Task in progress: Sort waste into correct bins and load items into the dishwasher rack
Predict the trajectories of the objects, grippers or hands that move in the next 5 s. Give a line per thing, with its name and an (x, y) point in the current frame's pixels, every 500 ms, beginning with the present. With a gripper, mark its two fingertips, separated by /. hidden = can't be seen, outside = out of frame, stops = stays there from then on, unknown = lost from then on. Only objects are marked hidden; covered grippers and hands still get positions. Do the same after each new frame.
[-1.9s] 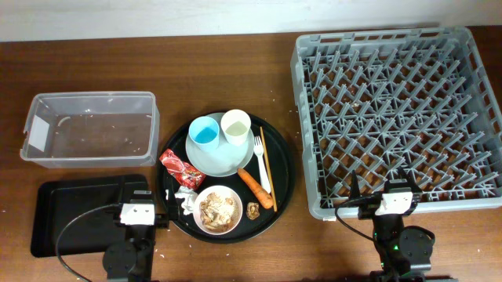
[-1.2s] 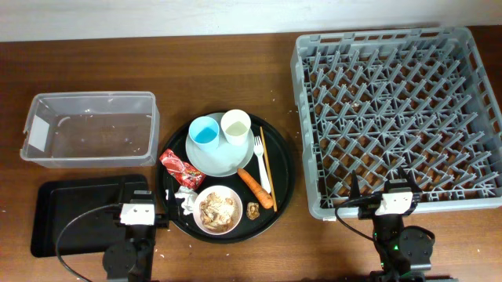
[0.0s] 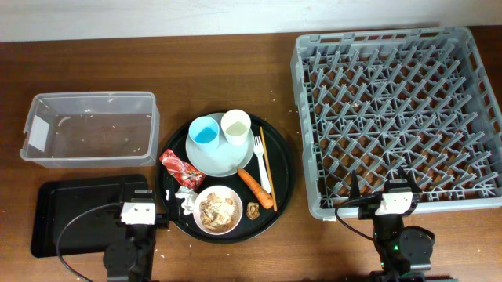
crumpled white tissue: (184, 199) (184, 199) (184, 199) (184, 199) hidden hidden (184, 199) (184, 199) (184, 199) hidden (111, 141)
robot's left gripper: (126, 179)/(170, 180) (124, 177)/(169, 178) (123, 172)/(174, 185) (164, 176)/(164, 176) (214, 187)/(250, 190) (202, 172)/(211, 172) (165, 187)/(178, 179) (174, 205)/(192, 191) (177, 205)/(190, 192) (172, 167)/(172, 167) (99, 123)/(100, 122)

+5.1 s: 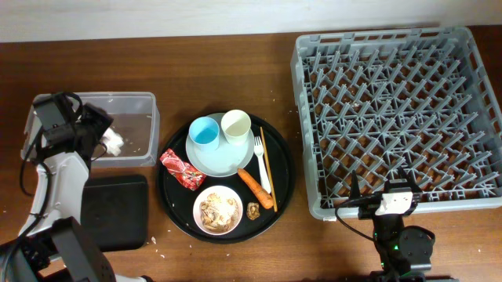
crumpled white tissue: (111, 141) (102, 142) (97, 142) (97, 142) (97, 142) (95, 143) hidden (95, 143) stops
red snack wrapper: (182, 170) (182, 170) (182, 170) (182, 170) (182, 170) (144, 128) (137, 132) stops
robot's left gripper: (94, 125)/(104, 111) (139, 143)/(168, 128) (164, 174)/(180, 160) (172, 182)/(185, 170) (178, 177)/(179, 176) (143, 138)/(143, 138) (104, 139)/(119, 122) (181, 175)/(206, 173) (235, 207)/(249, 208) (236, 211)/(249, 211) (235, 212)/(245, 213)

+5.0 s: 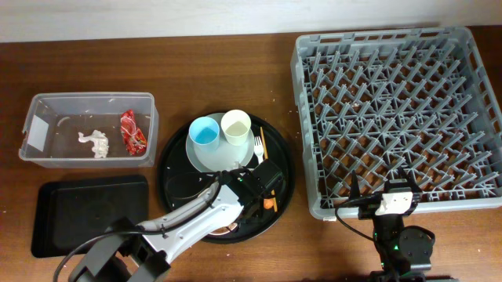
pink bowl: (218, 210) (205, 208) hidden hidden (93, 193) (96, 189) (100, 183) (98, 177) (105, 169) (140, 169) (192, 187)
rice and food scraps: (218, 211) (205, 208) hidden hidden (92, 214) (96, 217) (102, 222) (104, 219) stops
robot's left gripper: (235, 212)/(245, 213) (228, 211)/(228, 211) (155, 177)/(155, 177) (104, 178)/(104, 178) (90, 184)/(90, 184) (99, 183)/(99, 183) (104, 179)/(104, 179) (98, 175)/(98, 175) (97, 175)/(97, 175) (173, 163)/(173, 163) (214, 190)/(214, 190)

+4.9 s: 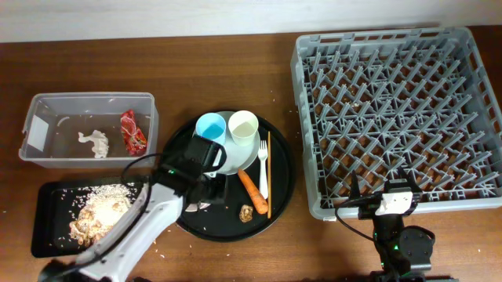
orange carrot: (253, 192) (250, 195) (249, 197) (249, 197) (249, 197) (176, 194) (86, 201) (96, 197) stops
robot's left gripper: (216, 187)/(216, 187) (201, 189)/(222, 191) (235, 190)/(256, 193) (241, 199)/(256, 197) (247, 199)/(255, 198) (154, 177)/(161, 172) (76, 209)/(79, 201) (81, 216)/(88, 187) (167, 186)/(190, 180) (232, 210)/(256, 215) (239, 211)/(250, 214)

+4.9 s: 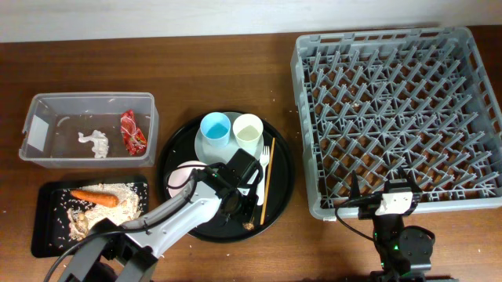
pink bowl: (192, 184) (193, 186) (194, 187) (194, 187) (194, 187) (194, 187) (194, 187) (197, 169) (210, 147) (229, 140) (244, 141)
robot's left gripper: (240, 210)/(250, 213) (242, 220)/(255, 224) (222, 194)/(222, 194) (100, 226)/(109, 217) (152, 191)/(179, 182) (128, 109)/(162, 104) (168, 174)/(191, 172) (179, 190)/(179, 190) (194, 149)/(194, 149) (188, 134)/(188, 134) (228, 142)/(228, 142)
robot's right gripper: (355, 172)/(397, 168) (355, 172)/(397, 168) (355, 172)/(397, 168) (355, 172)/(397, 168) (355, 172)/(397, 168) (355, 172)/(397, 168) (355, 172)/(397, 168) (355, 172)/(397, 168) (348, 173)/(388, 169) (347, 131)/(382, 132) (265, 145)/(282, 139)

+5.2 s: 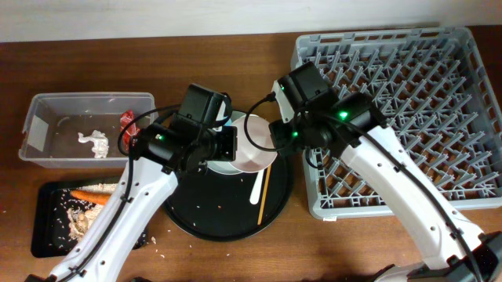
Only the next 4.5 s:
pink bowl: (249, 143) (253, 145) (256, 147) (329, 59) (417, 55) (402, 71) (384, 90) (380, 96) hidden hidden
robot's left gripper: (228, 142)/(228, 142) (229, 143)/(229, 143) (197, 126)/(228, 125) (121, 118)/(167, 105) (119, 118)/(166, 105) (119, 118)/(166, 105) (119, 118)/(166, 105) (119, 118)/(166, 105) (119, 118)/(166, 105) (134, 111)/(174, 99)
robot's right gripper: (274, 140)/(284, 137) (276, 140)/(277, 140) (278, 142)/(278, 142) (364, 54)/(364, 54) (424, 43)/(425, 43) (415, 55)/(415, 55) (351, 82)/(368, 65) (370, 94)/(370, 94) (303, 92)/(323, 89) (286, 111)/(310, 103)

